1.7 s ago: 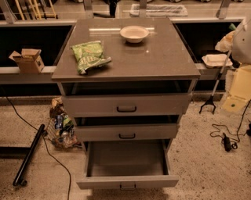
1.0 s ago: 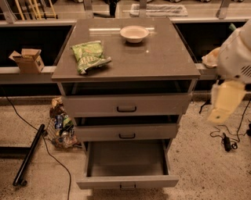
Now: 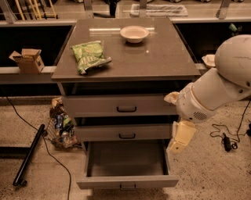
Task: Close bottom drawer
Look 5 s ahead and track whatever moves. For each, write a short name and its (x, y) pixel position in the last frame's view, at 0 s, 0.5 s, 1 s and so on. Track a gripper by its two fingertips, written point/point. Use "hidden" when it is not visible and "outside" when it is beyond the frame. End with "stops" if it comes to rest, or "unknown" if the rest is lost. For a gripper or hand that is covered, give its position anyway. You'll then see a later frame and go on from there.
robot gripper with yellow fingers: (165, 99)/(171, 152) (157, 110)/(163, 159) (149, 121)/(155, 167) (145, 130)/(152, 172) (145, 135)/(153, 175) (145, 140)/(154, 179) (148, 146)/(157, 184) (150, 152)/(159, 188) (152, 165)/(159, 195) (153, 182)/(156, 192) (153, 188)/(155, 192)

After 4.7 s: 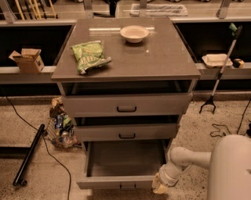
grey drawer with black handle: (127, 164) (127, 164) (127, 164) (127, 164) (127, 164) (127, 163) (127, 162) (127, 162) (127, 156) stops
robot gripper with yellow fingers: (153, 187)/(155, 192) (153, 188)/(155, 192) (153, 189)/(155, 192) (153, 189)/(155, 192) (154, 188)/(156, 192) (154, 187)/(156, 190) (154, 187)/(156, 190) (154, 185)/(156, 194) (153, 170)/(166, 198) (153, 171)/(161, 193) (153, 173)/(156, 185)

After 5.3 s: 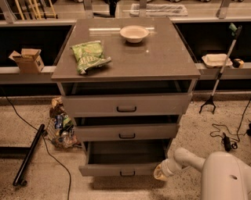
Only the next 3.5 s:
grey drawer with black handle: (127, 155) (127, 152) (127, 150) (127, 149) (127, 147) (127, 144) (127, 142) (127, 142)
robot gripper with yellow fingers: (154, 175)/(156, 178) (154, 170)/(156, 174) (155, 167)/(156, 170) (154, 163)/(156, 170) (154, 159)/(156, 172) (155, 154)/(158, 175) (155, 149)/(160, 178) (157, 149)/(162, 179)

